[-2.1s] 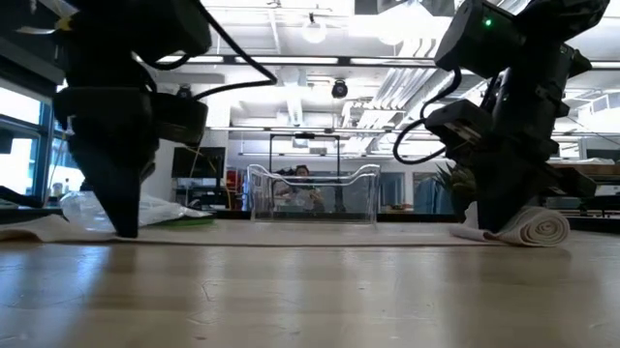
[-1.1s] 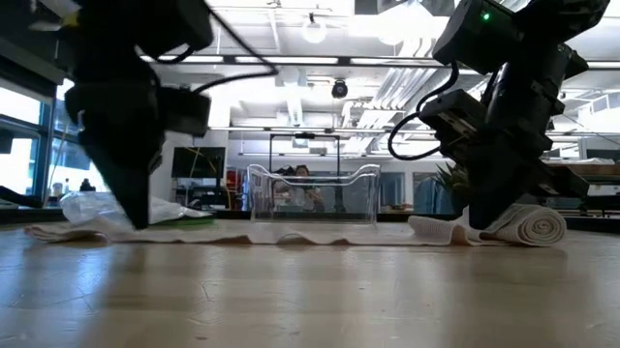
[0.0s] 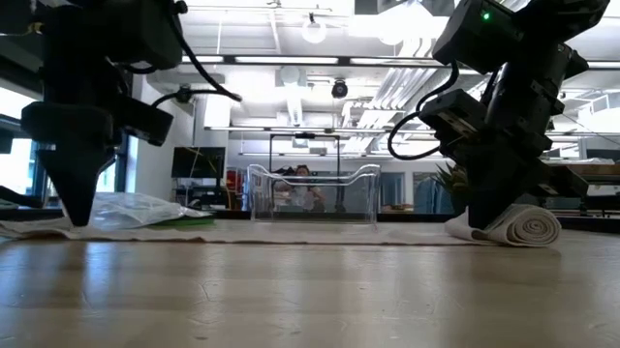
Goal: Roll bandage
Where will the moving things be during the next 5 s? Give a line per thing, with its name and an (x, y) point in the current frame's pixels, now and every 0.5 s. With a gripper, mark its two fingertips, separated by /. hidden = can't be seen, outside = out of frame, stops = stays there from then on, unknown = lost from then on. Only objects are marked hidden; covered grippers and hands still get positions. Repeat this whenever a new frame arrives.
beige elastic bandage: (310, 233) (310, 233) (310, 233) (310, 233) (310, 233) (305, 233) (295, 233) (285, 232) (278, 232) stops
robot's left gripper: (85, 225)/(85, 225) (159, 191)/(159, 191) (291, 191)/(291, 191) (383, 204)/(383, 204) (417, 208)/(417, 208) (410, 232)/(410, 232) (404, 239)/(404, 239) (388, 242)/(388, 242) (346, 222)/(346, 222) stops
robot's right gripper: (474, 228)/(474, 228) (460, 218)/(460, 218) (497, 168)/(497, 168) (585, 215)/(585, 215) (544, 233)/(544, 233) (519, 244)/(519, 244) (500, 232)/(500, 232) (455, 198)/(455, 198) (469, 162)/(469, 162) (473, 189)/(497, 213) (441, 216)/(480, 253)

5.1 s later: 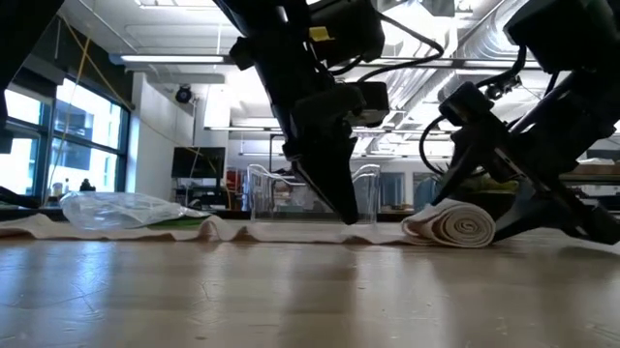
beige elastic bandage: (277, 232) (272, 232) (275, 230) (309, 228) (378, 227) (381, 225) (365, 224) (346, 227) (327, 230) stops
robot's left gripper: (353, 219)/(353, 219) (349, 219)/(349, 219) (304, 194)/(304, 194) (280, 187)/(280, 187) (332, 171)/(332, 171) (331, 167)/(331, 167) (331, 167)/(331, 167) (331, 167)/(331, 167) (331, 167)/(331, 167) (340, 160)/(340, 160) (369, 164)/(369, 164)
robot's right gripper: (432, 211)/(469, 249) (431, 209)/(452, 232) (434, 202)/(438, 207) (479, 202)/(479, 202) (528, 187)/(528, 187) (517, 175)/(517, 175) (483, 177)/(483, 177) (450, 181)/(451, 181) (411, 172)/(429, 179) (483, 157)/(499, 160) (494, 205)/(514, 222)

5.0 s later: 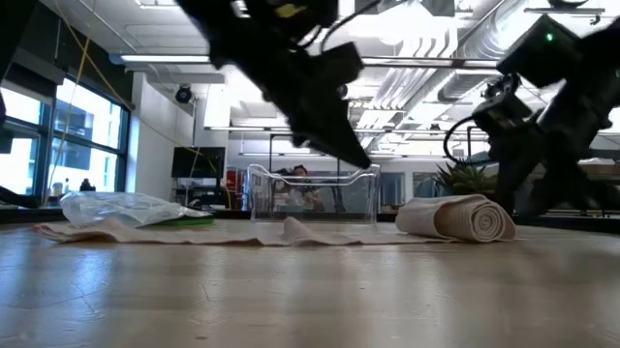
beige elastic bandage: (327, 230) (327, 230) (327, 230) (326, 230) (320, 229) (317, 226) (307, 225) (281, 228) (276, 228) stops
robot's left gripper: (369, 164)/(369, 164) (409, 212)/(409, 212) (395, 232)/(395, 232) (387, 234)/(387, 234) (346, 170)/(346, 170) (260, 160)/(260, 160) (275, 151)/(275, 151) (274, 151)/(274, 151) (266, 139)/(266, 139) (180, 170)/(180, 170) (195, 200)/(195, 200)
robot's right gripper: (494, 205)/(514, 222) (488, 219)/(507, 235) (466, 218)/(484, 237) (476, 236)/(477, 237) (462, 206)/(462, 206) (436, 173)/(436, 173) (380, 167)/(380, 167) (338, 158)/(343, 164) (367, 143)/(382, 159) (400, 156)/(408, 168) (329, 174)/(329, 174)

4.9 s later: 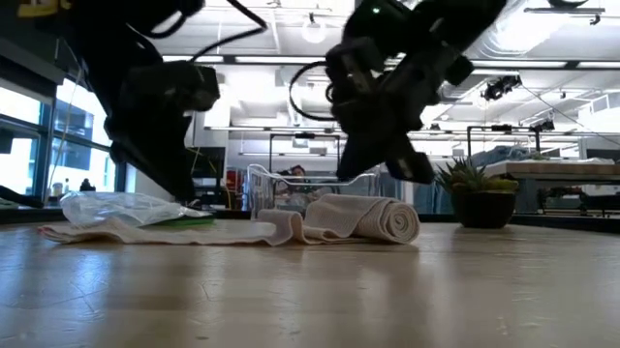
beige elastic bandage: (276, 228) (277, 229) (282, 230) (265, 230) (265, 230) (265, 230) (259, 230) (252, 229) (244, 229) stops
robot's left gripper: (192, 200)/(192, 200) (196, 224)/(196, 224) (144, 239)/(144, 239) (156, 224)/(156, 224) (169, 220)/(169, 220) (170, 219)/(170, 219) (172, 227)/(172, 227) (171, 218)/(171, 218) (234, 185)/(234, 185) (339, 209)/(339, 209) (350, 220)/(350, 220)
robot's right gripper: (339, 176)/(339, 176) (337, 218)/(337, 218) (375, 230)/(375, 230) (345, 169)/(345, 169) (432, 208)/(432, 208) (411, 223)/(411, 223) (391, 232)/(391, 232) (385, 209)/(385, 209) (399, 188)/(399, 188) (400, 195)/(400, 195) (401, 219)/(401, 219)

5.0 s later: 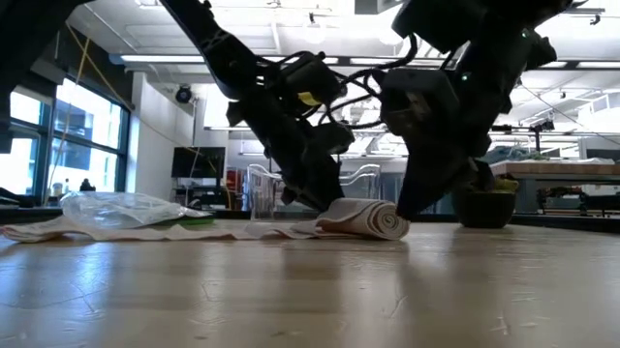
robot's left gripper: (350, 220)/(350, 220) (351, 222)/(351, 222) (350, 219)/(350, 219) (343, 209)/(343, 209) (332, 229)/(332, 229) (351, 239)/(351, 239) (352, 223)/(352, 223) (310, 192)/(310, 192) (220, 159)/(220, 159) (180, 188)/(180, 188) (177, 189)/(177, 189)
robot's right gripper: (401, 219)/(401, 219) (374, 214)/(374, 214) (372, 213)/(372, 213) (387, 196)/(387, 196) (393, 242)/(393, 242) (377, 236)/(377, 236) (372, 220)/(372, 220) (427, 173)/(427, 173) (391, 169)/(391, 169) (409, 197)/(409, 197) (378, 183)/(388, 194)

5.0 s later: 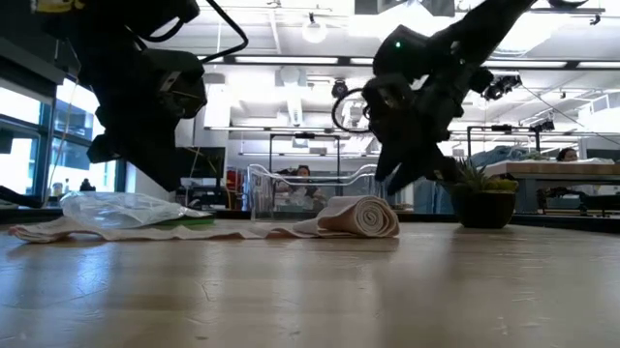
beige elastic bandage: (244, 228) (244, 228) (239, 229) (262, 229) (307, 226) (353, 221) (349, 219) (352, 220) (374, 218) (392, 215) (389, 213)
robot's left gripper: (177, 189)/(177, 189) (178, 189)/(178, 189) (181, 187)/(181, 187) (183, 187)/(183, 187) (209, 195)/(209, 195) (235, 198)/(235, 198) (240, 193)/(240, 193) (297, 196)/(297, 196) (374, 212)/(374, 212) (398, 232)/(398, 232) (401, 230)/(401, 230)
robot's right gripper: (378, 183)/(388, 194) (362, 188)/(383, 212) (351, 209)/(374, 231) (379, 226)/(380, 227) (429, 221)/(429, 221) (446, 185)/(446, 185) (430, 179)/(430, 179) (432, 181)/(432, 181) (465, 175)/(465, 175) (468, 172)/(468, 172) (449, 169)/(449, 169)

